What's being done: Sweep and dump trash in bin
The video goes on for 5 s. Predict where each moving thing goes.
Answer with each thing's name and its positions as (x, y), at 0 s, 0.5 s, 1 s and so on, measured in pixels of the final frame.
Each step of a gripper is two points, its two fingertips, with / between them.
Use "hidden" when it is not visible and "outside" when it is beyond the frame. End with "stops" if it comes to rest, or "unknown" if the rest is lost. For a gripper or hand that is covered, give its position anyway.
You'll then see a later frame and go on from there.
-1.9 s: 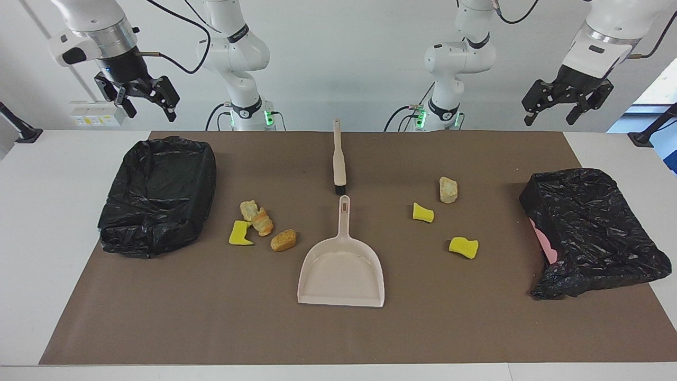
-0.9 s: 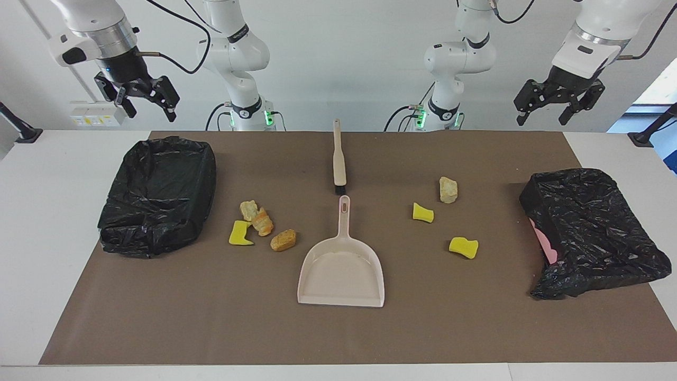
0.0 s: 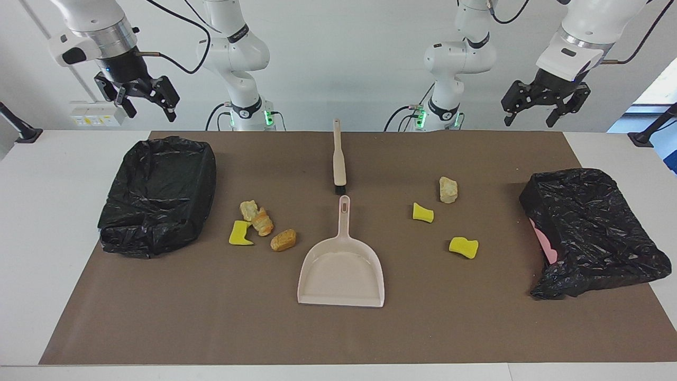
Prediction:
robot's left gripper: (510, 123)/(549, 124) (507, 123)/(546, 124) (482, 125)/(520, 127) (439, 127)/(474, 130) (391, 134)/(422, 135) (362, 134)/(391, 135) (336, 138)/(362, 139) (325, 139)/(351, 140) (322, 140)/(346, 141) (326, 142)/(348, 142) (337, 140)/(344, 140)
robot's right gripper: (135, 115)/(171, 119) (135, 115)/(171, 119) (135, 115)/(171, 119) (135, 115)/(171, 119) (135, 115)/(171, 119) (135, 115)/(171, 119) (135, 115)/(171, 119) (140, 109)/(177, 113) (151, 109)/(188, 111) (173, 139)/(210, 139) (214, 168)/(250, 167)

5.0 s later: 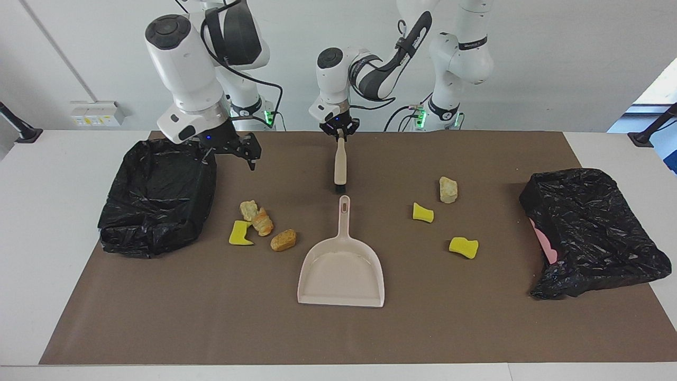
beige hand brush: (341, 162) (368, 163) (417, 166) (450, 163) (458, 163) (451, 170) (438, 186) (434, 191) (451, 197) (483, 216) (487, 227)
beige dustpan: (342, 265) (342, 265) (342, 265) (342, 265) (342, 265) (342, 265) (339, 268) (344, 257) (344, 237) (350, 220) (359, 214)
small yellow sponge piece: (423, 213) (423, 213) (423, 213) (423, 213) (423, 213) (423, 213) (417, 217) (408, 219) stops
tan bread chunk: (449, 189) (449, 189) (449, 189) (449, 189) (449, 189) (448, 190) (435, 207) (425, 214) stops
robot's left gripper: (337, 140)/(344, 140) (357, 141)/(364, 140) (406, 145)/(413, 142) (431, 143)/(437, 139) (438, 141)/(444, 137) (427, 151)/(432, 147) (415, 171)/(420, 167) (414, 171)/(420, 169) (432, 168)/(439, 166) (471, 187)/(479, 185) (482, 203)/(490, 203)
robot's right gripper: (214, 168)/(250, 167) (254, 181)/(288, 184) (298, 208)/(331, 210) (321, 216)/(352, 217) (326, 216)/(356, 217) (327, 219)/(351, 219) (327, 225)/(337, 224) (309, 224)/(318, 218) (296, 213)/(302, 205) (307, 204)/(310, 196) (320, 199)/(323, 192)

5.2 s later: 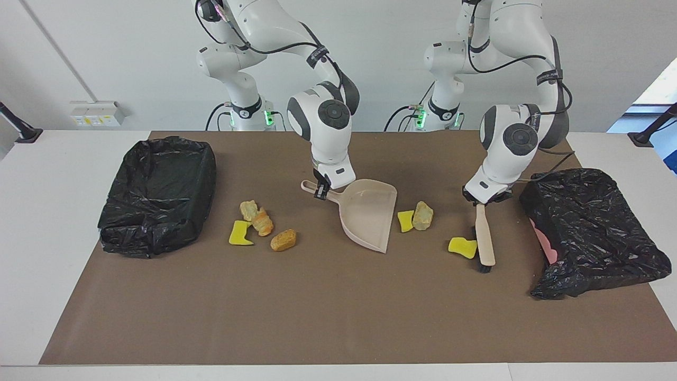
beige hand brush: (483, 230) (438, 221) (399, 205) (400, 194) (413, 184) (396, 167) (378, 154) (366, 144) stops
beige dustpan: (362, 213) (368, 210) (368, 210) (367, 211) (358, 212) (323, 212) (267, 211) (205, 208) (153, 195) (146, 170) (140, 161)
small yellow sponge piece: (405, 220) (406, 220) (365, 200) (359, 199) (350, 199) (315, 197) (262, 194) (203, 192) (151, 179) (148, 160) (144, 154)
wavy yellow sponge piece: (462, 247) (419, 237) (361, 217) (360, 219) (348, 220) (308, 218) (252, 216) (191, 214) (142, 202) (147, 182) (153, 176)
tan bread chunk: (422, 216) (422, 215) (388, 201) (380, 199) (376, 204) (343, 205) (291, 203) (232, 200) (181, 184) (175, 162) (169, 155)
robot's left gripper: (475, 205)/(483, 205) (435, 194)/(443, 195) (396, 176)/(403, 178) (401, 166)/(408, 167) (403, 158)/(410, 157) (387, 148)/(394, 147) (359, 129)/(366, 128) (357, 124)/(363, 124) (357, 125)/(363, 125) (356, 125)/(363, 124) (352, 134)/(371, 133)
robot's right gripper: (322, 199)/(325, 191) (329, 196)/(332, 188) (329, 196)/(332, 189) (328, 196)/(332, 189) (317, 193)/(322, 186) (278, 184)/(284, 176) (224, 180)/(232, 172) (159, 179)/(168, 171) (93, 170)/(101, 162) (87, 153)/(92, 144) (86, 147)/(89, 138)

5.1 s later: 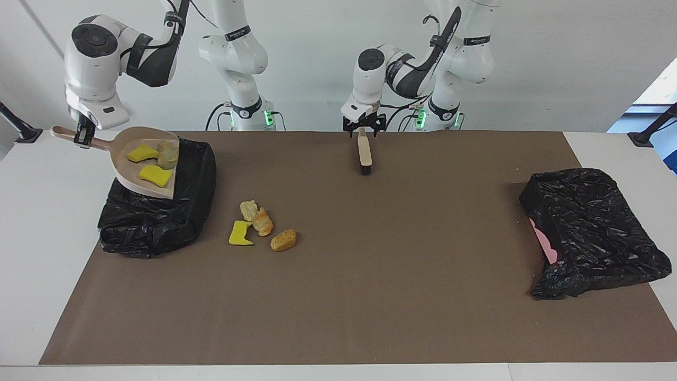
beige dustpan: (139, 160) (135, 163) (132, 148) (158, 127) (224, 130) (283, 163) (319, 206) (353, 237) (376, 253) (380, 257) (380, 257)
small yellow sponge piece: (143, 153) (171, 166) (169, 169) (165, 173) stops
wavy yellow sponge piece: (154, 176) (164, 181) (171, 188) (167, 189) stops
tan bread chunk: (168, 155) (190, 161) stops
robot's left gripper: (351, 136)/(372, 136) (361, 164)/(388, 165) (394, 182)/(426, 184) (463, 144)/(502, 146) (505, 119)/(544, 121) (512, 120)/(553, 125) (509, 115)/(549, 121) stops
robot's right gripper: (84, 146)/(87, 137) (85, 144)/(88, 135) (84, 128)/(87, 119) (99, 89)/(103, 80) (188, 94)/(194, 88) (246, 125)/(254, 120) (297, 161)/(308, 159) (333, 192)/(343, 191) (367, 209)/(377, 208) (368, 214)/(382, 213) (363, 189)/(393, 186)

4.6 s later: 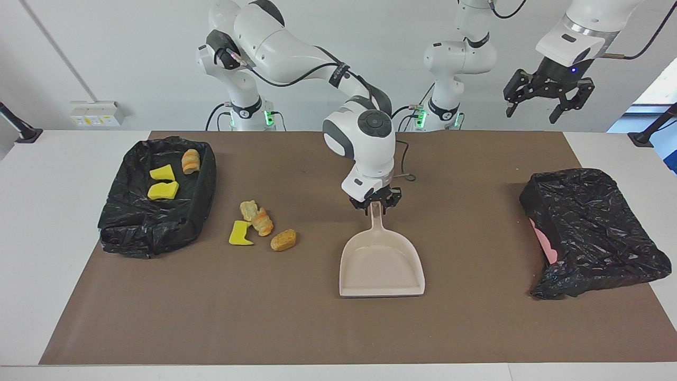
beige hand brush: (364, 144) (364, 144) (364, 144) (364, 144) (364, 144) (364, 144) (364, 143) (360, 144) (335, 155) (293, 177) (254, 198)
robot's left gripper: (511, 114)/(551, 120) (511, 114)/(551, 120) (510, 114)/(550, 120) (490, 119)/(531, 126) (432, 155)/(468, 165) (381, 189)/(413, 196) (367, 211)/(397, 216) (362, 212)/(391, 216) (361, 212)/(385, 215) (368, 214)/(379, 215) (380, 211)/(391, 212)
robot's right gripper: (367, 213)/(383, 213) (363, 181)/(393, 178) (359, 139)/(386, 134) (352, 125)/(376, 120) (348, 120)/(370, 116) (349, 120)/(369, 116) (356, 121)/(363, 119) (347, 117)/(354, 115) (326, 129)/(334, 128) (288, 149)/(296, 149) (244, 170)/(252, 170)

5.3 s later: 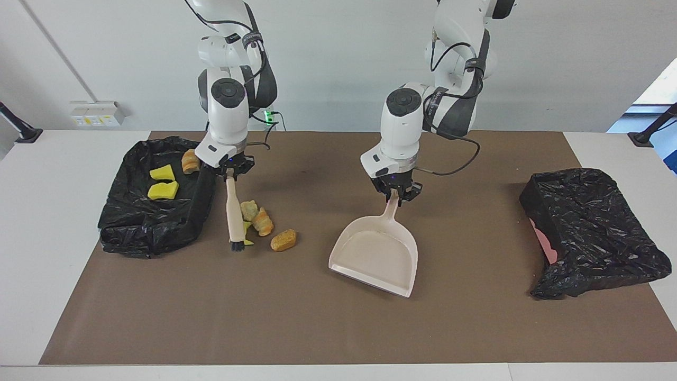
beige hand brush: (234, 210) (226, 218) (253, 216) (296, 210) (329, 203) (320, 189) (308, 182) (319, 181) (344, 185) (352, 181) (338, 170)
beige dustpan: (376, 249) (371, 240) (369, 224) (369, 216) (371, 212) (374, 211) (378, 208) (380, 204) (381, 201) (384, 201) (390, 202)
L-shaped yellow and green sponge piece: (240, 234) (241, 234) (268, 224) (307, 216) (344, 210) (369, 207) (377, 205) (379, 202) (382, 199) (391, 201) (400, 202)
small pale bread chunk: (249, 210) (249, 210) (265, 204) (303, 197) (328, 192) (335, 190) (335, 190) (337, 189) (364, 186) (377, 187) (386, 188)
golden croissant piece: (262, 221) (262, 221) (281, 215) (320, 209) (346, 201) (346, 203) (345, 204) (346, 200) (362, 199) (372, 202) (381, 203)
brown bread roll: (284, 240) (284, 240) (284, 240) (317, 233) (349, 230) (359, 228) (360, 223) (361, 218) (364, 216) (374, 220) (383, 221)
robot's left gripper: (389, 201)/(399, 205) (403, 200)/(412, 206) (408, 197)/(413, 205) (410, 192)/(413, 200) (411, 191)/(414, 200) (413, 192)/(416, 200) (418, 192)/(421, 200) (422, 193)/(423, 201) (422, 191)/(424, 199) (425, 191)/(427, 200) (445, 194)/(447, 202)
robot's right gripper: (225, 180)/(234, 179) (208, 189)/(216, 188) (243, 191)/(251, 190) (287, 183)/(295, 181) (330, 174)/(337, 172) (322, 153)/(330, 151) (300, 150)/(308, 150) (318, 153)/(326, 153) (343, 156)/(350, 156) (358, 152)/(365, 151) (324, 130)/(332, 130)

